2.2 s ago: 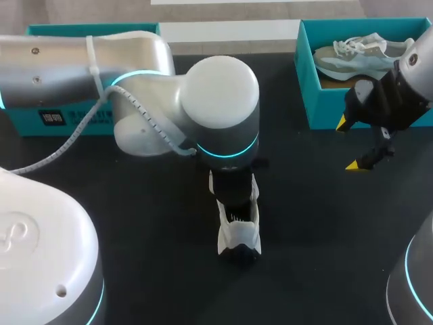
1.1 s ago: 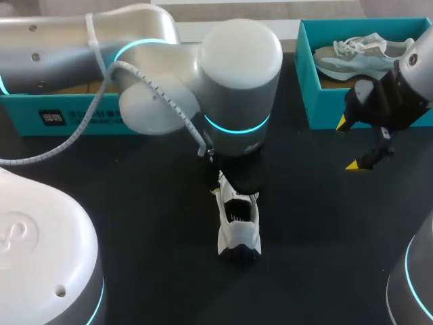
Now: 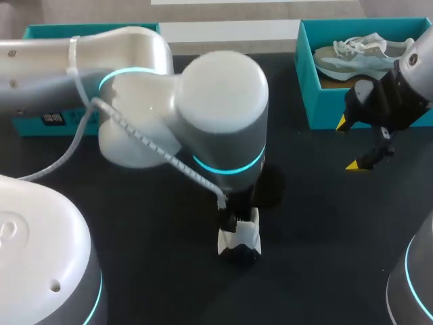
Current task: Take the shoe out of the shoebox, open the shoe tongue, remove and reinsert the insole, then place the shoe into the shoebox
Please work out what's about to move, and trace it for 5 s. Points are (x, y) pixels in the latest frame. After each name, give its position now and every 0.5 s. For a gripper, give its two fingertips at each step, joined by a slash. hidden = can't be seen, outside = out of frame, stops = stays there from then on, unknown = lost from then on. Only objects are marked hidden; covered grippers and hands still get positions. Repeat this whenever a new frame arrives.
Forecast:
white sneaker with black logo: (236, 202) (236, 202) (236, 202) (236, 202) (231, 186) (226, 170) (219, 149) (204, 118) (203, 117) (187, 106) (147, 80)
robot's left gripper: (239, 190)/(231, 227) (238, 212)/(239, 244) (240, 221)/(243, 256) (241, 235)/(241, 262) (243, 253)/(243, 261) (235, 241)/(235, 248) (216, 199)/(215, 206) (201, 168)/(199, 176) (200, 168)/(198, 175) (188, 160)/(185, 167) (136, 122)/(133, 128)

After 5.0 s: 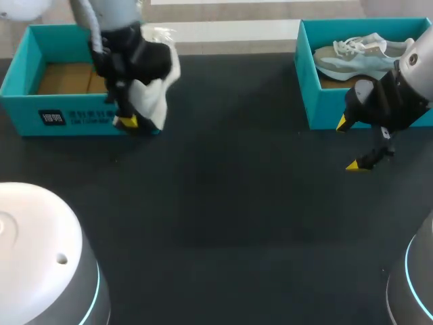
white sneaker with black logo: (147, 80) (97, 62) (54, 51) (45, 49) (36, 47) (30, 42) (25, 37) (21, 32) (27, 34) (37, 36) (47, 47)
robot's left gripper: (136, 122)/(133, 128) (84, 101)/(82, 107) (44, 87)/(41, 92) (27, 83)/(24, 87) (17, 77)/(14, 81) (18, 77)/(14, 81) (9, 62)/(6, 66) outside (1, 61)/outside outside outside

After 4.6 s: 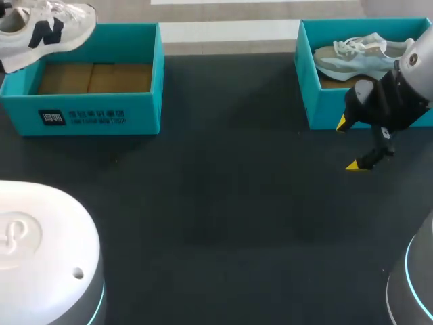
white sneaker with black logo: (39, 36) (49, 49) (51, 62) (55, 58) (64, 49) (72, 57) (79, 70) (86, 85) (88, 93) stops
robot's left gripper: outside outside outside outside (4, 47)/outside (21, 58)/(14, 57) (33, 78)/(26, 77) (34, 95)/(27, 95) (38, 109)/(31, 108) (39, 114)/(30, 112) (53, 113)/(24, 105)

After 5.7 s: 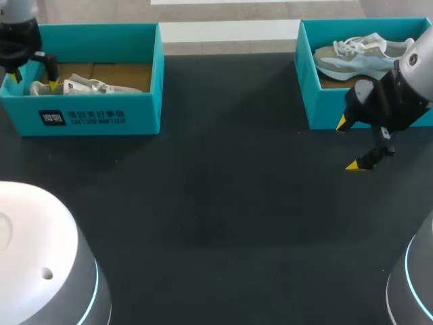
robot's left gripper: (52, 90)/(21, 84) (39, 57)/(5, 55) (36, 50)/(1, 47) stops
robot's right gripper: (349, 171)/(341, 136) (349, 171)/(340, 136) (349, 171)/(341, 136) (343, 156)/(341, 124) (340, 118)/(345, 92) (339, 110)/(344, 86) (368, 65)/(387, 51) (369, 52)/(399, 47) (382, 54)/(417, 51) (390, 45)/(424, 46) (402, 42)/(421, 43)

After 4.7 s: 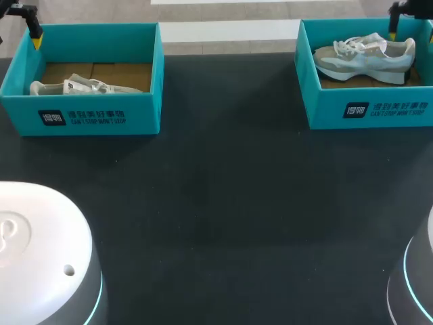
beige and white sneaker: (365, 60) (365, 60) (365, 60) (366, 59) (369, 51) (372, 31) (361, 28) (347, 46) (342, 58) (316, 81) (281, 109)
robot's right gripper: (395, 41)/(427, 43) (403, 46)/(417, 47) (403, 57)/(415, 58) (408, 60)/(411, 60) (413, 54)/(417, 54) (422, 27)/(426, 27) (420, 22)/(424, 21) (405, 51)/(409, 51) (403, 60)/(407, 60) (380, 83)/(384, 83) (339, 121)/(343, 121)

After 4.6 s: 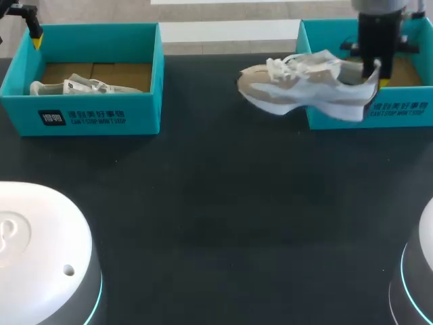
beige and white sneaker: (310, 86) (274, 115) (268, 121) (251, 152) (229, 198) (215, 208) (212, 211) (211, 214) stops
robot's right gripper: (373, 90)/(377, 90) (336, 123)/(340, 124) (335, 124)/(339, 124) (318, 157)/(323, 158) (294, 192)/(298, 192) (279, 206)/(283, 206) (271, 205)/(276, 205) (248, 199)/(281, 196) (245, 185)/(286, 184) (245, 194)/(283, 177) (246, 194)/(284, 177)

